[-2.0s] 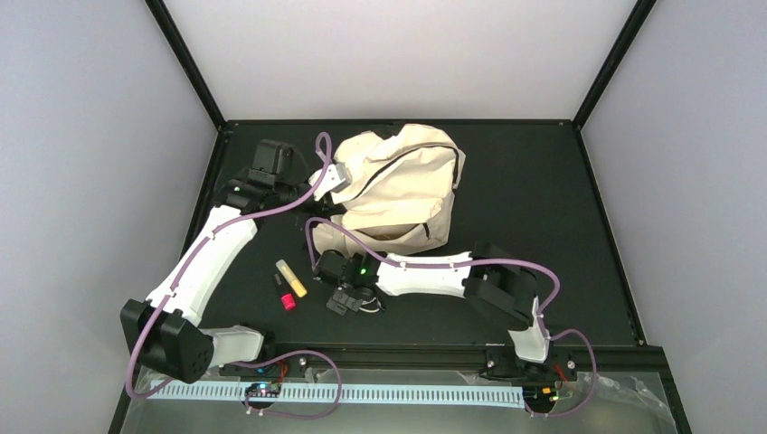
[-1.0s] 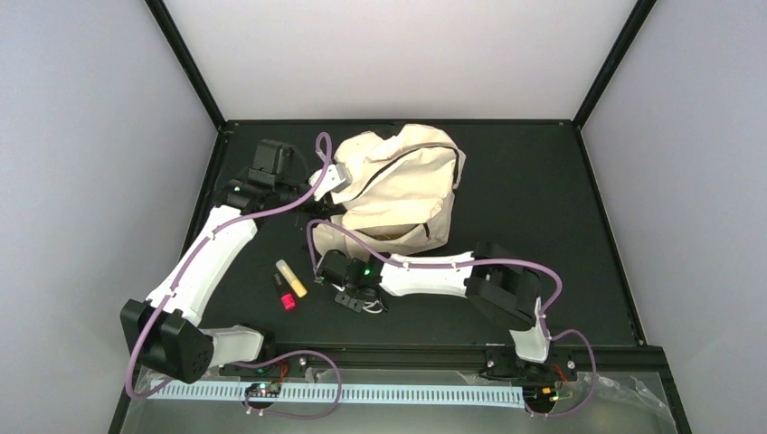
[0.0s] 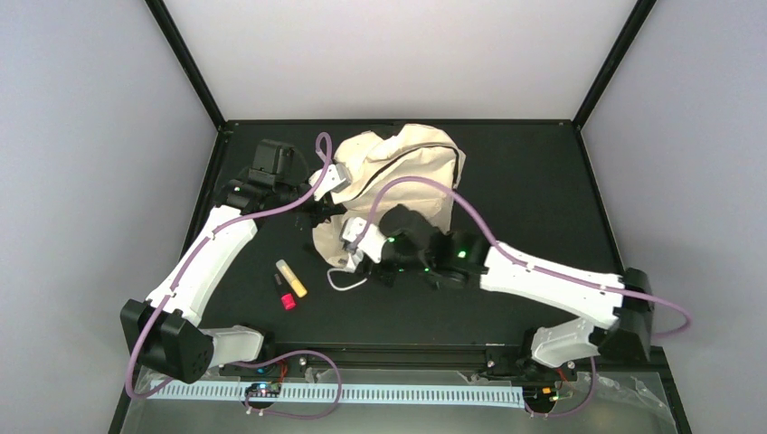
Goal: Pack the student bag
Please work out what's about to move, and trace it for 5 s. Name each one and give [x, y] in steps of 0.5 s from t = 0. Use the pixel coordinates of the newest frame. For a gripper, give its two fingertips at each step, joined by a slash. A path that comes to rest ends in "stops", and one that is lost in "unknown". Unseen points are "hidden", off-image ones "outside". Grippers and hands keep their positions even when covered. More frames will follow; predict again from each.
white charger with cable: [360, 269] [386, 227] [390, 230] [386, 236] [384, 238] [377, 239] [384, 239] [389, 238] [389, 234] [389, 234] [384, 228]
robot's right gripper: [344, 255]/[356, 237] [373, 202]/[389, 187] [378, 175]/[396, 158] [369, 199]/[389, 180] [375, 217]/[388, 210] [369, 215]/[375, 212] [370, 216]/[381, 205] [370, 213]/[391, 195] [384, 265]/[400, 256] [385, 254]/[385, 254] [373, 214]/[373, 214]

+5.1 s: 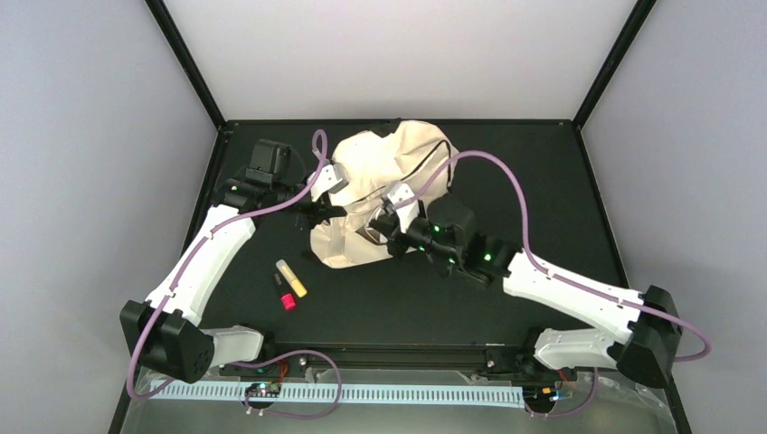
yellow highlighter: [291, 278] [291, 278] [291, 278] [291, 278] [291, 278] [291, 278] hidden hidden [318, 289] hidden [352, 303]
black marker with pink cap: [284, 291] [284, 291] [284, 291] [284, 291] [284, 291] [284, 291] [276, 292] [267, 294] stops
robot's right gripper: [370, 206]/[370, 206] [367, 213]/[367, 213] [372, 234]/[379, 226] [374, 216]/[388, 202] [363, 227]/[376, 216] [289, 273]/[303, 259] [275, 274]/[289, 262] [283, 271]/[292, 263] [310, 280]/[316, 274] [351, 305]/[361, 290] [333, 300]/[341, 286]

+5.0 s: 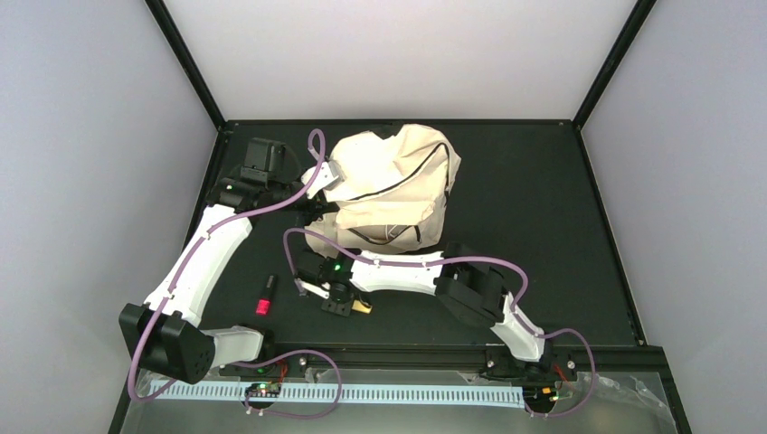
yellow highlighter: [352, 303] [354, 302] [360, 283] [367, 230] [373, 232] [376, 235] [376, 235] [376, 235] [373, 236] [372, 236] hidden
robot's left gripper: [346, 198]/[346, 199] [346, 198]/[346, 199] [346, 198]/[346, 199] [346, 198]/[346, 199] [346, 198]/[346, 199] [346, 198]/[346, 199] [346, 198]/[346, 199] [346, 198]/[346, 199] [334, 184]/[344, 206] [283, 185]/[308, 212] [270, 274]/[288, 298]
robot's right gripper: [333, 300]/[341, 286] [339, 298]/[343, 291] [354, 264]/[358, 256] [359, 215]/[362, 208] [373, 226]/[384, 208] [387, 206]/[409, 170] [442, 152]/[475, 134] [432, 141]/[443, 131] [437, 142]/[437, 141] [440, 135]/[440, 135] [438, 135]/[439, 135]

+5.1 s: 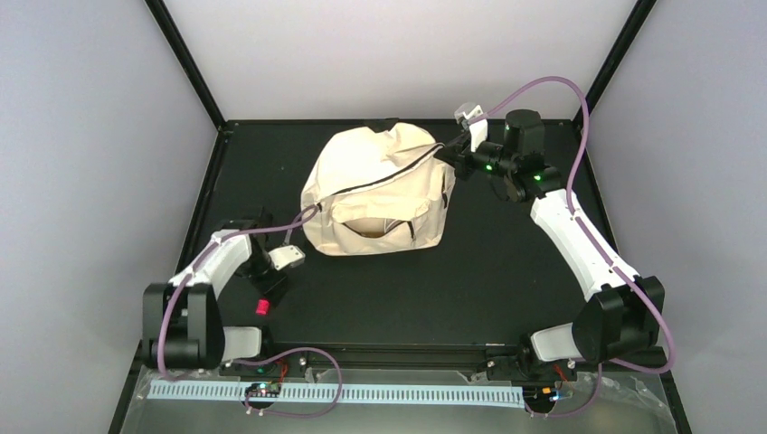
black marker with pink cap: [267, 295] [267, 295] [263, 294] [264, 267] [294, 231] [371, 232] [374, 226] stops
robot's left gripper: [271, 278]/[287, 298] [274, 279]/[285, 289] [277, 280]/[281, 283] [251, 244]/[256, 246] [300, 206]/[304, 211] [391, 223]/[390, 230] [403, 210]/[403, 216] [395, 204]/[396, 236] [386, 142]/[394, 191] [399, 115]/[407, 160] [406, 145]/[406, 145]
robot's right gripper: [438, 135]/[438, 135] [437, 135]/[438, 135] [438, 135]/[438, 134] [438, 135]/[438, 134] [438, 133]/[439, 133] [439, 133]/[440, 132] [442, 134]/[442, 134] [442, 134]/[442, 134] [440, 135]/[440, 135] [420, 127]/[420, 127] [415, 118]/[419, 116]

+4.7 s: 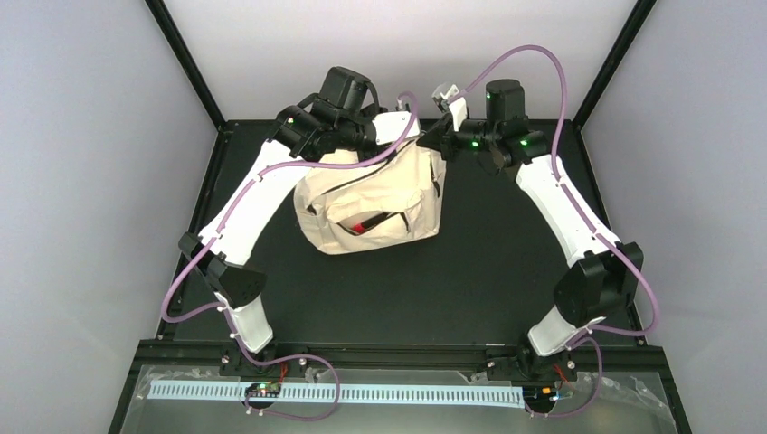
cream backpack: [373, 193] [364, 192] [361, 193] [357, 194] [355, 194] [358, 200] [356, 213] [350, 217] stops
black marker with pink cap: [370, 223] [370, 222] [368, 223] [365, 224] [363, 225] [371, 231] [375, 242] [371, 246] hidden hidden [370, 259]
robot's left gripper: [404, 131]/[407, 153] [396, 139]/[396, 139] [387, 141]/[387, 141] [387, 142]/[388, 142] [384, 144]/[384, 144] [383, 150]/[383, 150] [366, 143]/[379, 166] [357, 110]/[381, 143] [372, 152]/[379, 165] [376, 164]/[377, 165] [378, 165]/[379, 167]
robot's right gripper: [417, 123]/[418, 123] [420, 107]/[437, 100] [410, 190]/[419, 186] [394, 205]/[403, 202] [397, 195]/[397, 195] [405, 195]/[405, 195] [399, 198]/[399, 198] [398, 206]/[398, 206] [398, 206]/[401, 203] [406, 204]/[410, 200] [410, 207]/[419, 196]

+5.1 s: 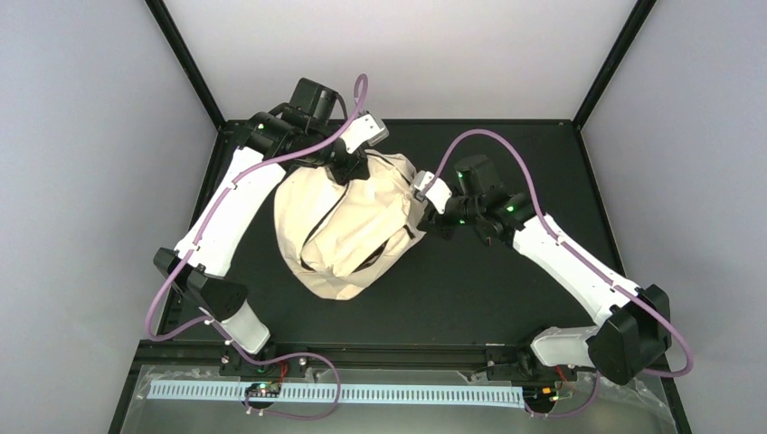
cream backpack: [348, 222] [348, 222] [348, 222] [347, 222] [346, 221] [339, 214] [339, 203] [342, 204] stops
black marker with pink cap: [370, 259] [370, 259] [370, 258] [369, 257] [366, 255] [355, 249] [360, 238] [374, 235] stops
robot's left gripper: [378, 165]/[379, 167] [379, 165]/[380, 166] [380, 164]/[380, 166] [381, 165]/[382, 167] [380, 165]/[381, 167] [373, 158]/[374, 159] [355, 141]/[357, 142] stops
robot's right gripper: [410, 211]/[420, 199] [401, 214]/[408, 206] [400, 220]/[406, 218] [398, 213]/[403, 213] [394, 207]/[396, 207] [378, 217]/[378, 217] [378, 208]/[378, 208] [393, 186]/[393, 186] [385, 204]/[389, 202] [384, 193]/[390, 191] [386, 194]/[386, 194]

